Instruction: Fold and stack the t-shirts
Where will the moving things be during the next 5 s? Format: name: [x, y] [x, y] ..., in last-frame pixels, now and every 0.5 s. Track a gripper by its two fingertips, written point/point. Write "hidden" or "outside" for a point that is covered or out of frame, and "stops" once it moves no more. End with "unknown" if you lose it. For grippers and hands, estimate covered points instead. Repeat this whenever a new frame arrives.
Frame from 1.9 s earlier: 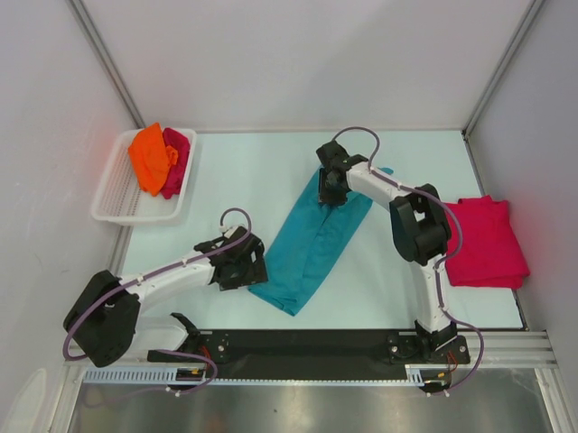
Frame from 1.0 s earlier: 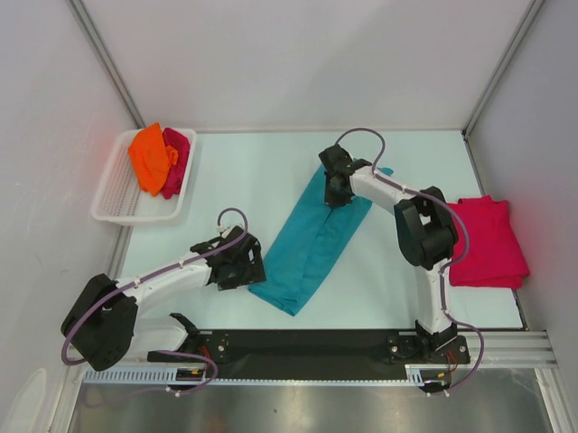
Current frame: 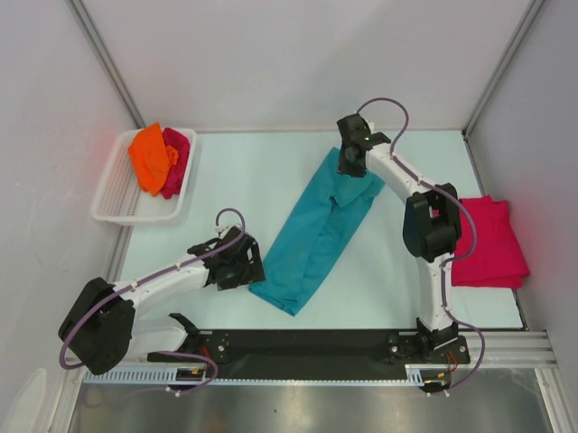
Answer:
robot's left gripper: [235, 284]/[262, 278] [233, 284]/[260, 277] [233, 284]/[259, 278] [233, 284]/[259, 278] [233, 284]/[259, 278] [232, 283]/[258, 277] [232, 282]/[258, 275] [234, 279]/[260, 272] [243, 272]/[267, 268] [256, 278]/[278, 277] [264, 289]/[270, 289]
robot's right gripper: [344, 173]/[352, 175] [362, 179]/[369, 180] [370, 178]/[377, 180] [373, 179]/[373, 179] [374, 171]/[374, 171] [380, 164]/[385, 165] [363, 174]/[371, 176] [350, 215]/[358, 215] [315, 271]/[326, 272] [300, 289]/[311, 289] [305, 311]/[316, 312]

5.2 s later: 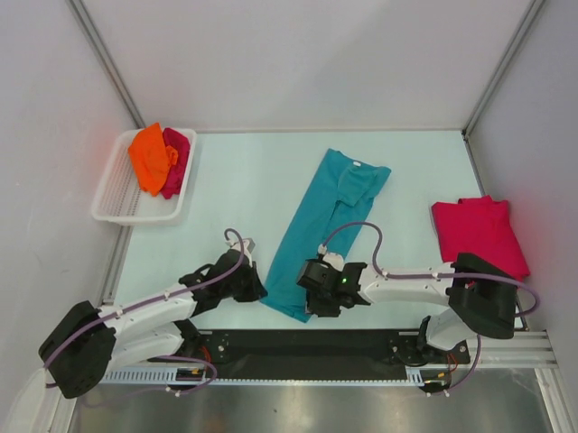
teal t-shirt: [323, 235] [326, 238] [329, 240] [332, 241] [332, 241] [332, 241] [332, 241] [332, 241] [332, 241] [332, 237] [335, 221]
robot's left gripper: [266, 293]/[266, 293] [272, 300]/[272, 300] [287, 304]/[287, 304] [291, 307]/[291, 307] [290, 309]/[290, 309] [290, 309]/[290, 309] [290, 308]/[290, 308] [288, 307]/[288, 307] [287, 305]/[287, 305] [286, 298]/[286, 298] [292, 259]/[292, 259]
robot's right gripper: [306, 312]/[317, 314] [308, 309]/[319, 311] [321, 318]/[333, 321] [334, 328]/[345, 331] [326, 323]/[338, 325] [323, 320]/[335, 322] [329, 319]/[340, 321] [334, 321]/[334, 321] [332, 318]/[332, 318] [335, 306]/[335, 306] [340, 262]/[340, 262]

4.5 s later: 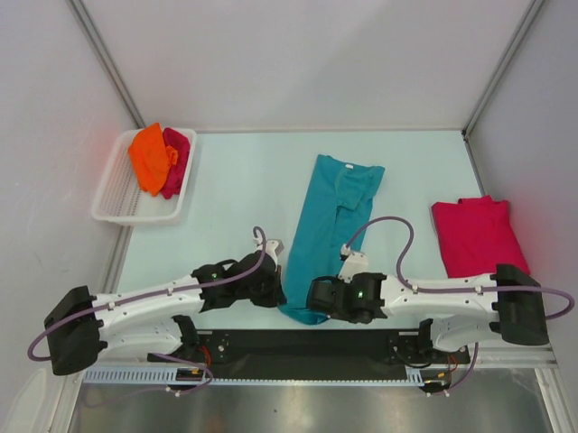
teal t-shirt: [331, 238] [335, 221] [334, 220] [334, 219] [335, 217] [335, 215] [335, 215] [335, 215] [335, 215] [335, 215] [339, 211]
robot's left gripper: [285, 300]/[285, 300] [292, 261]/[292, 261] [298, 242]/[298, 242] [300, 233]/[300, 233] [301, 231]/[301, 231] [301, 222]/[306, 222] [287, 222]/[313, 220] [282, 218]/[309, 216] [278, 226]/[305, 225] [279, 227]/[305, 225] [274, 250]/[301, 250]
robot's right gripper: [335, 308]/[335, 308] [340, 264]/[340, 264] [347, 241]/[347, 241] [349, 237]/[349, 237] [353, 235]/[353, 235] [356, 227]/[356, 227] [354, 225]/[362, 228] [355, 212]/[361, 215] [343, 227]/[347, 228] [341, 233]/[345, 234] [346, 228]/[349, 229]

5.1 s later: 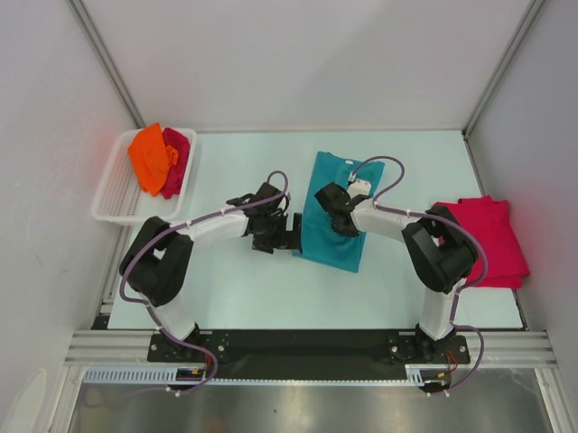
teal t-shirt: [340, 211] [340, 211] [340, 211] [340, 211] [340, 211] [339, 211] [335, 214] [333, 231] [326, 236] [324, 233] [324, 230]
robot's left gripper: [274, 252]/[301, 252] [278, 254]/[305, 255] [285, 256]/[312, 257] [287, 256]/[313, 257] [292, 252]/[317, 253] [300, 253]/[314, 254] [303, 259]/[303, 259] [292, 271]/[292, 271] [286, 255]/[286, 255] [290, 250]/[290, 250] [307, 222]/[307, 222]
robot's right gripper: [346, 229]/[350, 230] [353, 222]/[360, 224] [357, 254]/[364, 256] [357, 264]/[363, 266] [354, 267]/[360, 268] [355, 267]/[355, 267] [354, 269]/[354, 269] [352, 287]/[352, 287] [339, 288]/[339, 288] [347, 265]/[347, 265] [358, 224]/[358, 224]

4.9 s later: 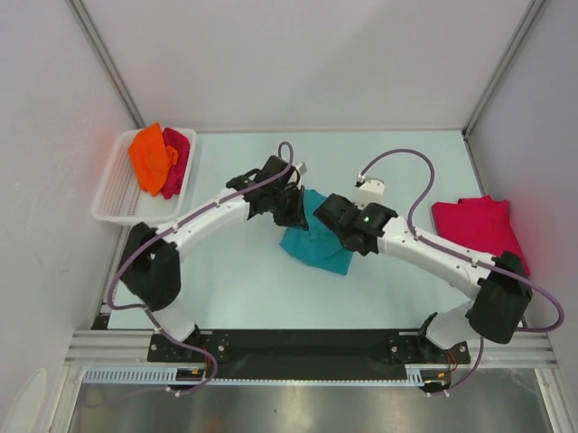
robot's left gripper: [306, 227]/[306, 227] [306, 206]/[306, 206] [307, 204]/[307, 204] [292, 199]/[317, 194] [283, 200]/[309, 195] [279, 194]/[306, 189] [283, 208]/[309, 204] [284, 210]/[310, 207] [280, 214]/[307, 211] [249, 218]/[279, 219] [252, 211]/[281, 214]
robot's right gripper: [356, 230]/[356, 230] [361, 216]/[361, 216] [361, 207]/[361, 207] [361, 203]/[370, 206] [362, 197]/[374, 201] [348, 193]/[358, 196] [337, 201]/[346, 203] [347, 205]/[355, 207] [347, 192]/[356, 193] [337, 218]/[352, 223] [339, 232]/[355, 239]

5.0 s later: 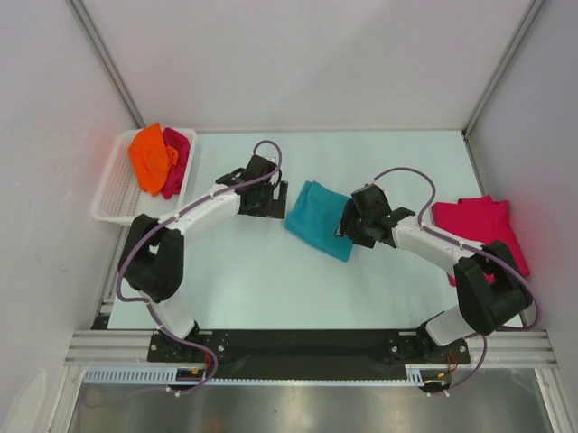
robot's left gripper: [251, 212]/[280, 216] [263, 208]/[290, 213] [269, 198]/[296, 203] [292, 217]/[317, 222] [291, 221]/[316, 226] [280, 208]/[307, 214] [278, 218]/[304, 223] [285, 218]/[310, 221] [287, 217]/[309, 218] [289, 222]/[306, 223] [300, 230]/[305, 229]
robot's right gripper: [337, 233]/[353, 240] [345, 235]/[361, 242] [340, 235]/[356, 243] [334, 227]/[348, 234] [334, 227]/[349, 234] [334, 227]/[348, 234] [335, 227]/[349, 234] [338, 231]/[353, 237] [341, 234]/[352, 239] [332, 229]/[347, 236] [337, 233]/[337, 233]

